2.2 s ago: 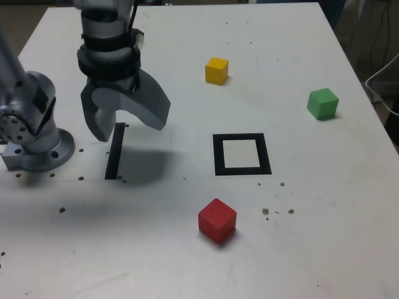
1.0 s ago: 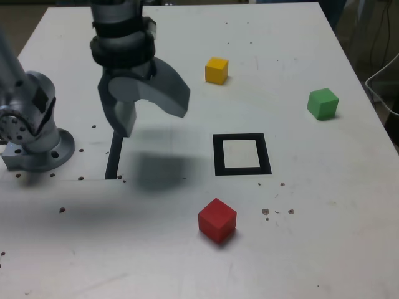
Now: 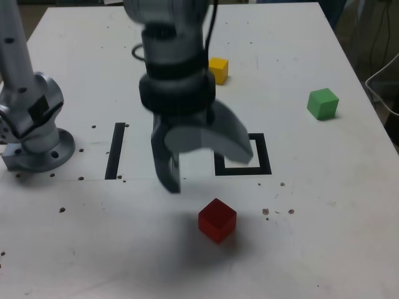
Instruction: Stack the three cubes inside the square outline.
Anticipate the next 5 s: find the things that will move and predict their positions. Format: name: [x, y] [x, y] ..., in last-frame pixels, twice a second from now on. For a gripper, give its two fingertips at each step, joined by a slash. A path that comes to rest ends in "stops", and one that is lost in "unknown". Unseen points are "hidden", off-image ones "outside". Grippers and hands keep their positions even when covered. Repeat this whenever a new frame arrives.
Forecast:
red cube: [217, 221] [217, 221] [217, 221] [217, 221] [213, 221] [209, 218] [207, 208] [218, 171] [245, 142] stops
gripper: [247, 176]/[180, 181] [246, 213]/[181, 209] [234, 229]/[178, 217] [246, 245]/[193, 227] [231, 244]/[193, 230] [227, 243]/[196, 231] [213, 228]/[195, 221] [224, 182]/[205, 177] [259, 157]/[240, 157] [252, 153]/[234, 153] [254, 158]/[237, 157]

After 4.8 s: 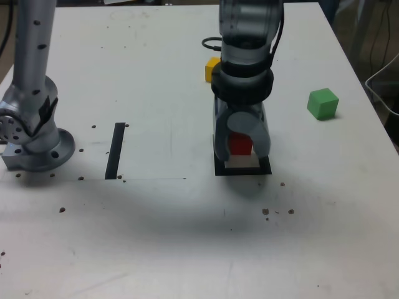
red cube: [240, 140] [246, 145] [240, 148] stops
gripper: [250, 153]/[233, 152] [257, 158]/[238, 158] [264, 162]/[230, 160] [285, 151]/[229, 149] [276, 119]/[220, 120] [272, 86]/[218, 82] [250, 65]/[203, 57] [244, 71]/[202, 59] [236, 75]/[201, 64] [236, 83]/[207, 74] [232, 81]/[210, 75]

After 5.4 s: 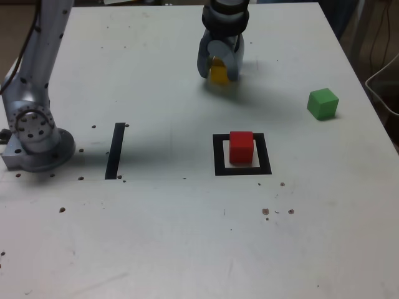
yellow cube: [219, 71] [220, 55] [227, 57] [228, 80] [230, 102] [234, 118] [240, 126] [241, 128] stops
gripper: [227, 78]/[213, 74] [227, 66]/[215, 63] [235, 62]/[221, 59] [234, 87]/[219, 85] [238, 115]/[222, 113] [241, 128]/[225, 126] [246, 134]/[231, 132] [250, 136]/[231, 134] [282, 137]/[227, 132] [281, 111]/[223, 109] [292, 76]/[231, 74]

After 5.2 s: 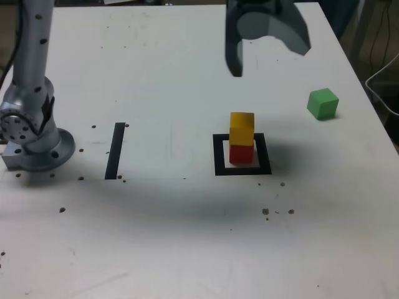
green cube: [323, 104] [323, 104] [323, 104] [323, 104] [323, 104] [322, 103] [315, 94] [292, 76] [249, 66] [231, 80] [232, 95]
gripper: [305, 66]/[244, 66] [340, 72]/[285, 78] [338, 89]/[291, 96] [345, 101]/[304, 110] [342, 107]/[308, 115] [328, 107]/[305, 113] [320, 105]/[308, 109] [301, 77]/[287, 79] [257, 70]/[241, 69] [237, 91]/[221, 89] [241, 105]/[224, 105]

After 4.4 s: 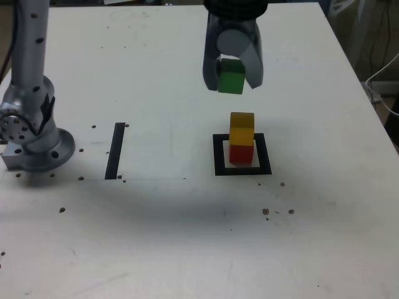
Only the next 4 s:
green cube: [231, 77] [232, 92] [236, 104] [243, 108] stops
gripper: [240, 85]/[223, 84] [241, 104]/[224, 104] [246, 110]/[229, 110] [264, 114]/[239, 115] [264, 114]/[230, 114] [266, 110]/[226, 110] [273, 88]/[214, 92] [234, 80]/[173, 86] [186, 103]/[129, 104]

